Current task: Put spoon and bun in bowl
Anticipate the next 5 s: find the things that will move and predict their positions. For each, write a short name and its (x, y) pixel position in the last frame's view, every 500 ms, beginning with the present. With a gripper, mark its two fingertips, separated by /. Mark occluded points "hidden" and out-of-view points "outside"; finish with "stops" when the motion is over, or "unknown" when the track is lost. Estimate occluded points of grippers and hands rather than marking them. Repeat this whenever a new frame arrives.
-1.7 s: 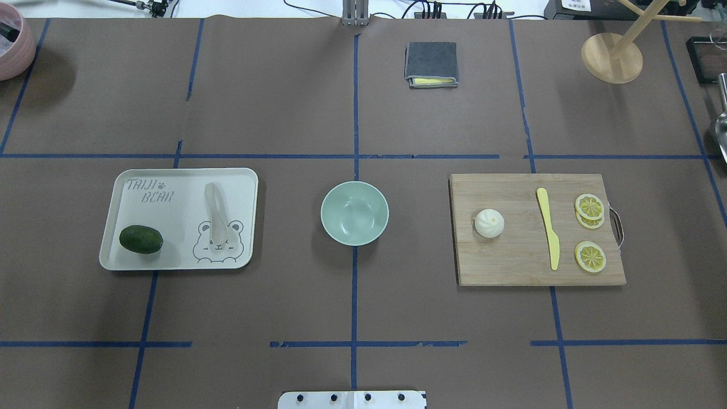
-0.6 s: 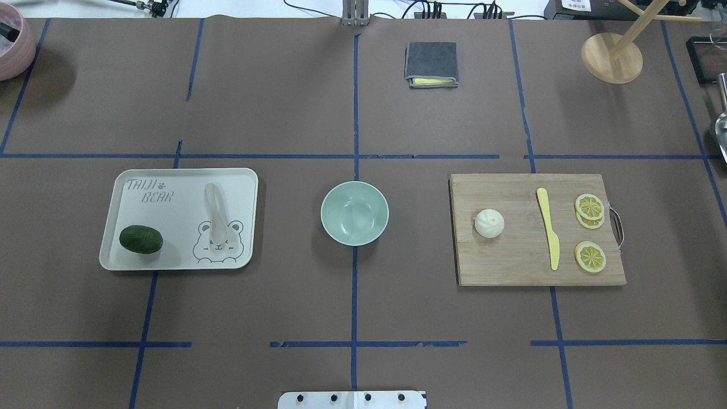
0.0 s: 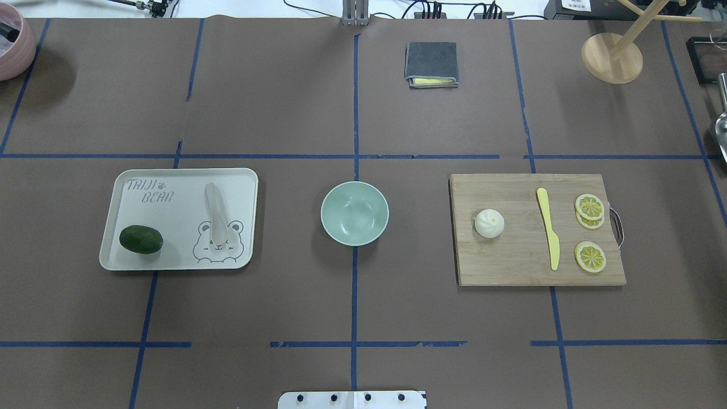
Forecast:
white soup spoon: (217, 216) (217, 216) (217, 216) (217, 216) (217, 216) (217, 216) (233, 209) (250, 202) (276, 197) (301, 196) (324, 198)
robot's left gripper: outside (59, 80)/(90, 105) (122, 133)/(158, 137) (184, 178)/(217, 172) (197, 199)/(227, 194) (205, 201)/(225, 197) (215, 203)/(222, 201) (235, 192)/(242, 190) (292, 185)/(299, 181) (340, 203)/(346, 198) (346, 210)/(352, 205)

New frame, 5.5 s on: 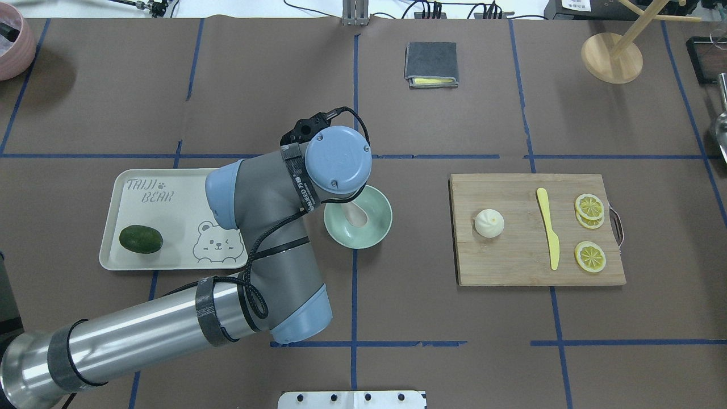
robot's left gripper: (334, 192)/(341, 187) (330, 188)/(337, 184) (334, 194)/(340, 189) (328, 197)/(349, 186) (281, 181)/(329, 175) (166, 89)/(215, 107) (10, 44)/(56, 74) outside outside stops
robot's right gripper: outside outside outside outside outside outside (682, 110)/(719, 99) (601, 123)/(639, 114) (554, 159)/(595, 150) (513, 194)/(556, 186) (472, 224)/(513, 214)

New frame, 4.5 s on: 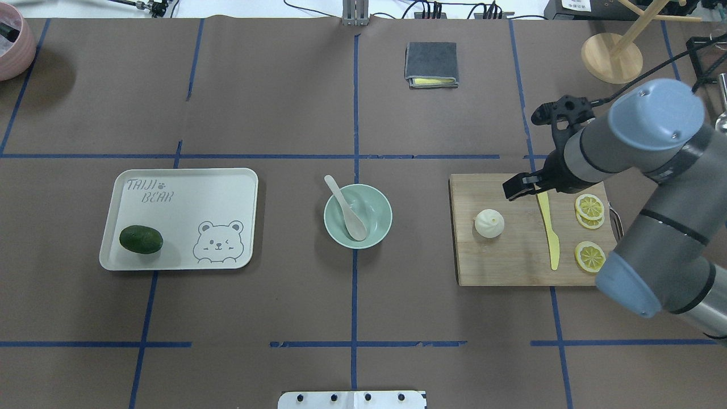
white bun: (488, 223) (488, 223) (488, 223) (480, 217) (472, 211) (430, 204) (370, 219) stops
robot's right gripper: (513, 195)/(556, 186) (472, 224)/(513, 214) (477, 228)/(510, 220) (482, 228)/(504, 223) (476, 216)/(480, 215) (414, 202)/(418, 202) (359, 209)/(363, 210) (352, 220)/(370, 221) (345, 199)/(390, 199) (435, 133)/(483, 128) (616, 105)/(661, 88)

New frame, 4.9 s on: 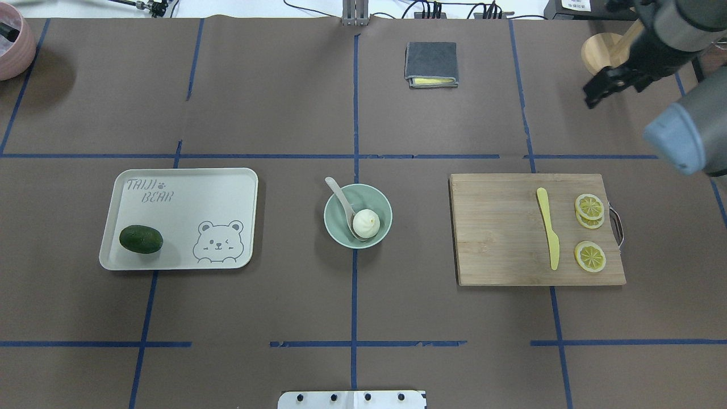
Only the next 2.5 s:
robot's right gripper: (589, 105)/(634, 89) outside outside outside stops

